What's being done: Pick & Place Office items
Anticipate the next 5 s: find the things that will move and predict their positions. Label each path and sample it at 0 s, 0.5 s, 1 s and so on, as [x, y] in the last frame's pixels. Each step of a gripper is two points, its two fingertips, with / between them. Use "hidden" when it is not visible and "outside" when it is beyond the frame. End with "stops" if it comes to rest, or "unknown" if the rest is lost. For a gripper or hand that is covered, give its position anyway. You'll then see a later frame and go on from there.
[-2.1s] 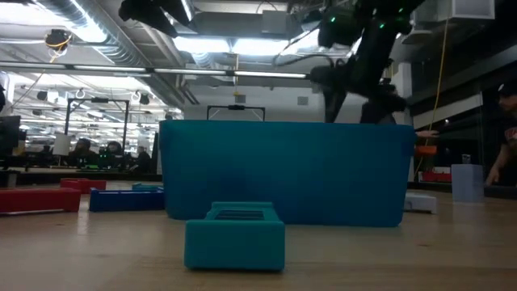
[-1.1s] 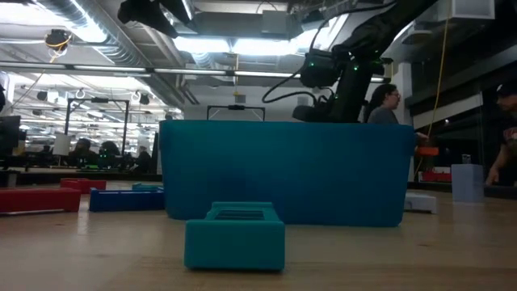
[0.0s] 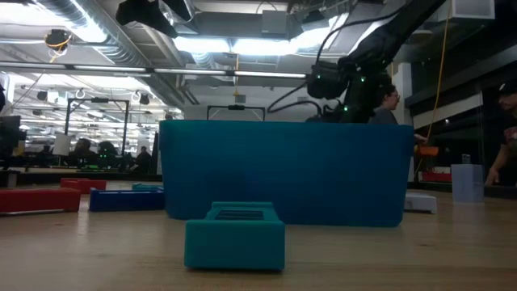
robot's left gripper: [177, 38]/[189, 22] [185, 31]/[197, 14] [188, 29]/[200, 11] [188, 29]/[200, 10] [175, 39]/[187, 24] [127, 56]/[131, 48] [127, 77]/[129, 64] [127, 71]/[129, 58] [130, 69]/[135, 55] [146, 63]/[153, 43] [149, 62]/[157, 40]
robot's right gripper: [321, 177]/[345, 183] [323, 177]/[335, 179] [320, 181]/[331, 183] [324, 187]/[330, 187] [341, 162]/[345, 165] [341, 53]/[342, 71] [316, 93]/[323, 112] [346, 96]/[357, 110] [376, 137]/[386, 139] [373, 164]/[383, 165] [374, 176]/[383, 177]

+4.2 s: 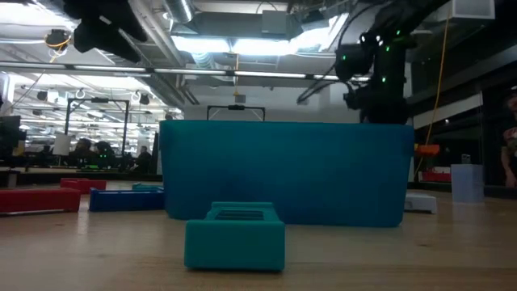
robot's left gripper: [140, 61]/[147, 43] [148, 63]/[156, 42] [149, 62]/[157, 40] [150, 63]/[158, 40] [152, 63]/[160, 40] [133, 76]/[139, 57] [133, 73]/[137, 53] [133, 69]/[136, 49] [134, 68]/[137, 47] [151, 55]/[155, 33] [154, 53]/[158, 32]
robot's right gripper: [380, 152]/[388, 152] [374, 170]/[383, 171] [382, 185]/[390, 185] [381, 195]/[390, 195] [380, 194]/[388, 195] [390, 135]/[398, 147] [313, 96]/[325, 118] [299, 110]/[315, 133] [407, 104]/[393, 113] [507, 112]/[458, 118] [508, 161]/[460, 161]

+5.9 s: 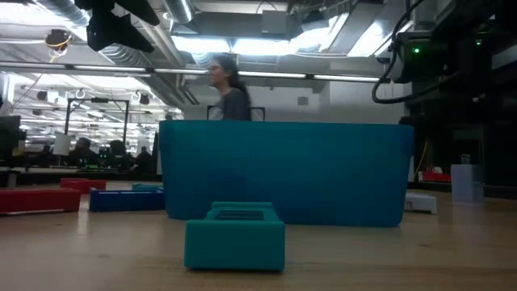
translucent white box: [468, 183] [463, 183] [382, 80] [318, 51] [295, 102] hidden hidden hidden hidden hidden hidden
robot's left gripper: [153, 51]/[158, 27] [154, 51]/[158, 26] [154, 51]/[159, 26] [151, 55]/[156, 33] [150, 55]/[154, 33] [150, 55]/[154, 33] [150, 55]/[154, 33] [147, 58]/[151, 36] [145, 59]/[148, 37] [142, 56]/[143, 31] [140, 55]/[140, 27]
robot's right gripper: [489, 183]/[448, 179] [470, 182]/[451, 180] [408, 120]/[397, 122] [311, 31]/[308, 43] [282, 118]/[282, 123] [284, 143]/[284, 145] [284, 142]/[283, 145] [296, 62]/[296, 76] outside/[405, 17] [416, 113]/[408, 127] [415, 154]/[400, 159]

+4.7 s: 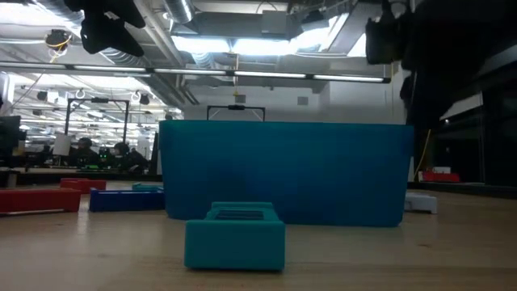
white stapler: [415, 203] [415, 203] [415, 203] [415, 203] [412, 188] [410, 127] hidden hidden hidden hidden hidden
robot's left gripper: [142, 55]/[143, 29] [139, 55]/[141, 27] [136, 54]/[137, 25] [135, 54]/[137, 24] [135, 54]/[137, 24] [133, 63]/[136, 39] [136, 62]/[140, 39] [135, 63]/[140, 39] [132, 65]/[135, 42] [48, 111]/[15, 98] [110, 142]/[68, 143]
robot's right gripper: [411, 137]/[407, 150] [412, 171]/[394, 171] [426, 219]/[400, 209] [420, 227]/[403, 217] [436, 219]/[427, 214] [383, 115]/[384, 120] [289, 124]/[294, 128] [274, 146]/[279, 149] [265, 129]/[275, 137] [274, 2]/[280, 31] outside

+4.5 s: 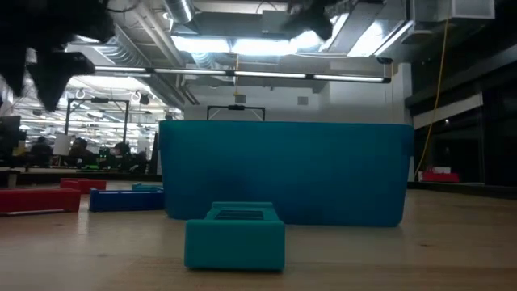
small red stapler: [83, 186] [83, 186] [83, 186] [83, 186] [123, 161] [189, 120] [254, 78] hidden hidden hidden hidden
robot's left gripper: [48, 111]/[15, 98] [110, 142]/[68, 143] [109, 161]/[68, 157] [106, 178]/[64, 179] [101, 192]/[62, 194] [133, 183]/[122, 181] [264, 82]/[264, 72] [265, 145]/[267, 143] [270, 148]/[272, 146] [253, 97]/[253, 87] [182, 89]/[170, 74]
robot's right gripper: [274, 2]/[280, 31] outside outside outside outside outside outside outside outside outside outside

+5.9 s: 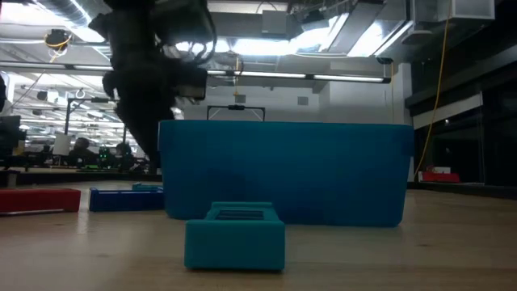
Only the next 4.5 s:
small teal stapler: [151, 191] [151, 191] [153, 191] [174, 181] [233, 130] hidden hidden hidden hidden hidden
robot's left gripper: [165, 171]/[160, 167] [164, 182]/[156, 177] [164, 204]/[157, 205] [187, 185]/[188, 184] [239, 112]/[242, 110] [263, 148]/[265, 146] [263, 147]/[266, 142] [205, 106]/[198, 92] [142, 125]/[140, 108] [122, 193]/[120, 200]

